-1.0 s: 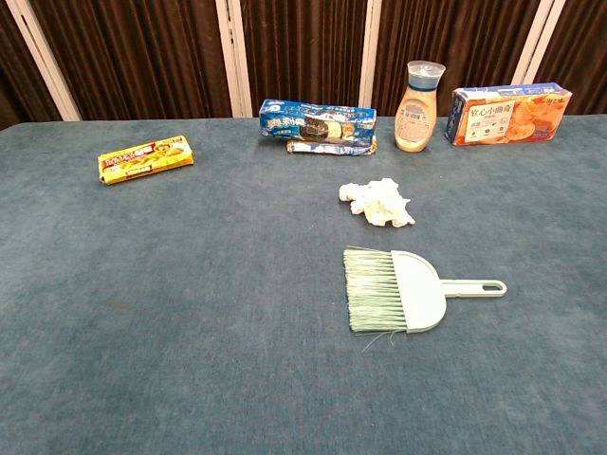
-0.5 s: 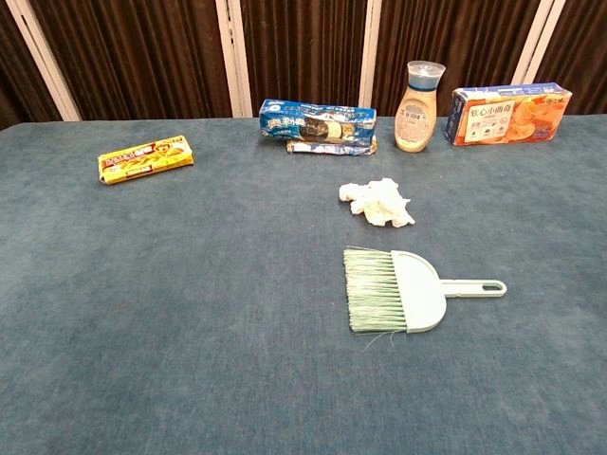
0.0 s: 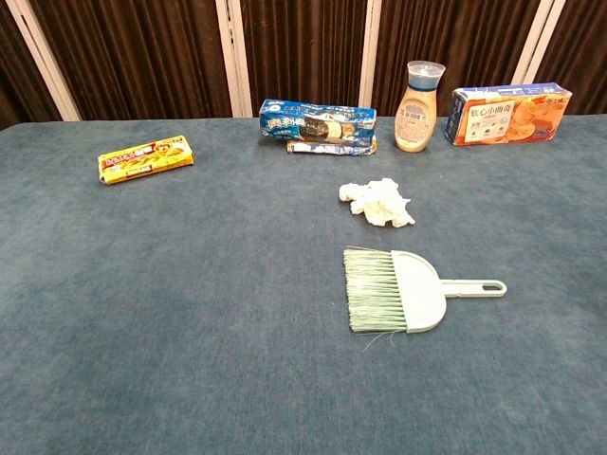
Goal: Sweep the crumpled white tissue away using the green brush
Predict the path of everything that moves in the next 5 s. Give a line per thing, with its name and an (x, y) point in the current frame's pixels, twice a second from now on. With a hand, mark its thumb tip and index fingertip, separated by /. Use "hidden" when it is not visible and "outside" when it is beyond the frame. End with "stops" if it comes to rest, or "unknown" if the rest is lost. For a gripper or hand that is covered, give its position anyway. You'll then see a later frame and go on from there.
light green hand brush: (408, 290) (408, 290) (408, 290) (408, 290) (408, 290) (409, 284) (404, 260) (379, 224) (370, 209) (430, 177) (493, 134)
large crumpled white tissue: (382, 203) (382, 203) (382, 203) (382, 203) (382, 203) (382, 203) (382, 203) (382, 203) (382, 203) hidden (452, 168)
small white tissue wad: (351, 192) (351, 192) (351, 192) (351, 192) (351, 192) (351, 192) (351, 192) (351, 192) hidden (370, 181) (391, 173)
five-fingered robot hand: outside (570, 272)/(539, 225) (510, 292)/(488, 253) (481, 301)/(466, 269) (476, 303)/(467, 276) (474, 295)/(472, 273) (473, 252)/(470, 230) (447, 210)/(444, 188) (431, 190)/(427, 171) (489, 157)/(485, 140) (559, 106)/(553, 87)

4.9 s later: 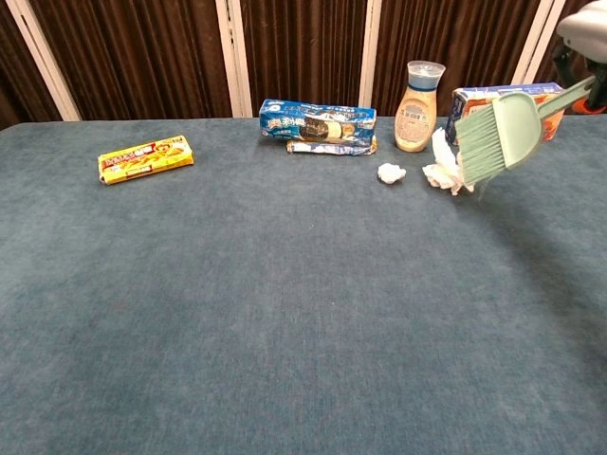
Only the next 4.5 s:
light green hand brush: (509, 133) (427, 138) (404, 170) (432, 159) (500, 128) (495, 141) (438, 205) (407, 270) (413, 281) (417, 287)
large crumpled white tissue: (451, 167) (459, 171) (458, 172) (460, 172) (479, 164) (491, 159) stops
small white tissue wad: (391, 173) hidden hidden (413, 163) (411, 163) hidden hidden (411, 165) stops
five-fingered robot hand: (573, 106)/(570, 87) (503, 107)/(485, 87) (463, 141)/(453, 124) (486, 131)/(478, 115) (558, 97)/(552, 79) (562, 113)/(558, 92) (512, 184)/(508, 162) (502, 238)/(492, 209) (568, 211)/(541, 169) (605, 194)/(570, 145)

